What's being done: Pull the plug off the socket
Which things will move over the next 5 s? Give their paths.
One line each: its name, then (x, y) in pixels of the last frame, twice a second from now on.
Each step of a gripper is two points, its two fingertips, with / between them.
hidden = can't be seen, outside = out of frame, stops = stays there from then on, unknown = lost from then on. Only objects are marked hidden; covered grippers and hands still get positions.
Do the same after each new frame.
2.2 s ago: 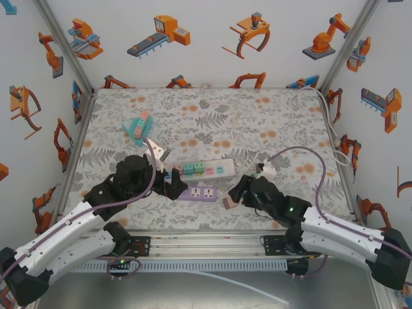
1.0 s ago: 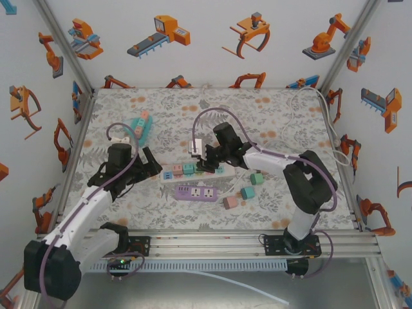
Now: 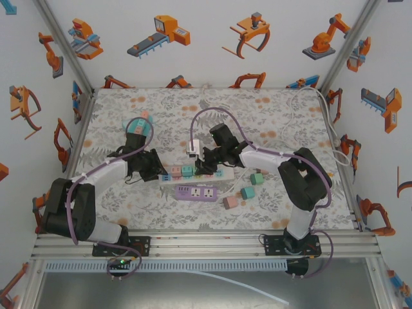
green cube plug: (198, 169) (198, 169) (199, 168) (200, 169) (207, 164) (215, 159) (232, 156) (256, 156) (265, 157) stops
robot's left gripper: (156, 169)/(163, 164) (155, 168)/(162, 165) (157, 167)/(164, 164) (158, 166)/(164, 163) (156, 166)/(164, 163) (149, 158)/(160, 155) (177, 149)/(185, 158) (183, 152)/(192, 170) (180, 149)/(192, 167) (178, 147)/(191, 164) (168, 143)/(186, 156)
robot's right gripper: (189, 170)/(190, 163) (189, 167)/(190, 161) (190, 166)/(191, 160) (191, 168)/(191, 161) (190, 166)/(191, 160) (200, 143)/(204, 139) (253, 139)/(258, 141) (274, 143)/(278, 147) (268, 146)/(271, 151) (266, 143)/(273, 152) (264, 140)/(277, 146)

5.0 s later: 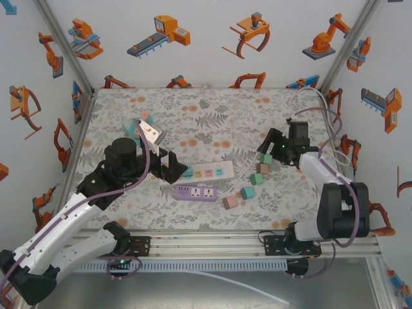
teal cube plug: (187, 171) (187, 171) (187, 171) (187, 171) (186, 172) (186, 172) (186, 172) (187, 171) (187, 170) (188, 170) (185, 161)
robot's left gripper: (168, 144)/(186, 157) (137, 151)/(158, 147) (136, 161)/(153, 154) (143, 163)/(156, 156) (152, 166)/(160, 161) (156, 170)/(163, 167) stops
robot's right gripper: (264, 140)/(277, 147) (210, 136)/(223, 128) (183, 172)/(184, 158) (178, 172)/(178, 165) (177, 172)/(177, 165) (177, 172)/(177, 165) (177, 172)/(177, 165) (177, 171)/(177, 164) (178, 169)/(179, 162) (179, 169)/(180, 162) (176, 159)/(176, 153)

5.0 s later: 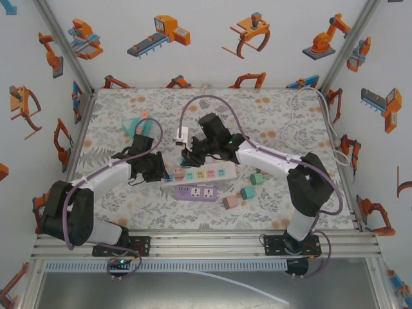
teal cube plug: (185, 161) (205, 185) (224, 209) (231, 213) stops
robot's left gripper: (159, 170)/(166, 167) (154, 159)/(164, 157) (178, 158)/(189, 173) (184, 166)/(192, 188) (186, 165)/(195, 186) (183, 161)/(194, 180) (168, 153)/(187, 167) (142, 155)/(163, 154) (137, 167)/(153, 160) (144, 169)/(157, 162) (153, 167)/(160, 163)
robot's right gripper: (176, 159)/(176, 152) (203, 149)/(209, 147) (229, 191)/(235, 193) (240, 200)/(245, 204) (239, 197)/(245, 205) (235, 190)/(249, 197) (210, 184)/(224, 171) (199, 179)/(202, 161) (176, 176)/(175, 161) (172, 174)/(171, 167) (170, 171)/(169, 164)

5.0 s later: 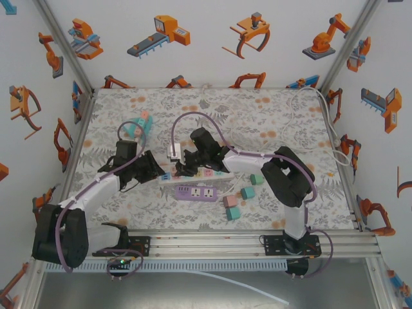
dusty pink cube plug: (176, 172) (176, 170) (174, 165) (191, 160) (226, 182) (243, 201) (244, 209) stops
salmon cube plug: (144, 115) (144, 115) (144, 115) (144, 115) (144, 115) (144, 115) (144, 115) (144, 115) (144, 115) (148, 116) (167, 119)
teal triangular socket: (137, 128) (137, 128) (137, 128) (137, 128) (137, 128) (137, 128) (137, 128) (137, 128) (137, 128) (141, 128) (158, 130)
robot's left gripper: (153, 167)/(160, 163) (154, 172)/(161, 168) (154, 172)/(161, 168) (149, 158)/(156, 155) (168, 154)/(175, 160) (181, 168)/(186, 180) (184, 167)/(189, 180) (179, 161)/(186, 173) (127, 120)/(140, 118) (114, 114)/(123, 108) (138, 116)/(144, 112)
robot's right gripper: (170, 171)/(170, 164) (169, 171)/(170, 164) (167, 166)/(168, 159) (185, 141)/(191, 138) (236, 169)/(241, 172) (255, 192)/(258, 196) (251, 194)/(257, 201) (252, 190)/(263, 200) (235, 150)/(259, 151) (241, 150)/(265, 150) (242, 151)/(266, 151)

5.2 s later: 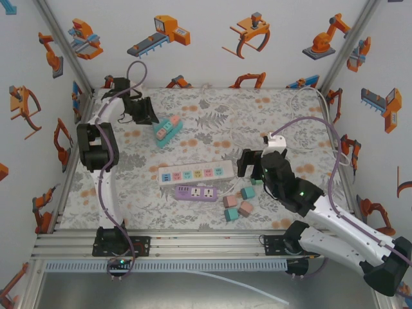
salmon cube plug: (174, 120) (206, 144) (208, 148) (208, 148) (208, 148) (208, 149) (208, 149) (207, 149) (208, 150) (209, 151) (210, 153)
teal triangular socket: (165, 131) (196, 149) (197, 151) (197, 151) (197, 151) (197, 152) (197, 152) (197, 152) (198, 153) stops
robot's left gripper: (153, 115)/(159, 113) (191, 130)/(197, 133) (195, 133)/(202, 138) (184, 118)/(194, 120) (185, 124)/(196, 123) (190, 134)/(199, 134) (191, 135)/(200, 135) (192, 134)/(201, 136) (193, 134)/(201, 136) (195, 135)/(203, 136) (198, 138)/(207, 140)
robot's right gripper: (242, 151)/(266, 151) (243, 151)/(266, 152) (229, 158)/(250, 147) (212, 152)/(216, 131) (205, 150)/(203, 137) (201, 151)/(200, 144) (200, 151)/(199, 144) (200, 151)/(199, 144) (201, 152)/(199, 146) stops

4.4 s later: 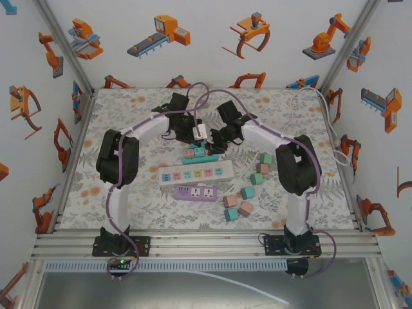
salmon cube plug: (209, 151) (210, 152) (212, 153) (213, 151) (213, 166) (214, 185) (212, 194) (209, 200) (206, 206) stops
robot's left gripper: (195, 135)/(203, 136) (197, 136)/(205, 138) (200, 140)/(208, 142) (199, 140)/(208, 142) (196, 136)/(205, 138) (186, 106)/(197, 111) (179, 163)/(185, 187) (178, 164)/(184, 188) (179, 161)/(186, 184) (178, 160)/(187, 183) (173, 154)/(184, 174)
robot's right gripper: (202, 152)/(201, 145) (203, 154)/(201, 147) (204, 154)/(203, 148) (204, 153)/(203, 147) (206, 143)/(209, 137) (218, 165)/(224, 165) (212, 187)/(218, 189) (206, 185)/(211, 188) (212, 195)/(217, 198) (212, 192)/(221, 197) (212, 173)/(227, 175)

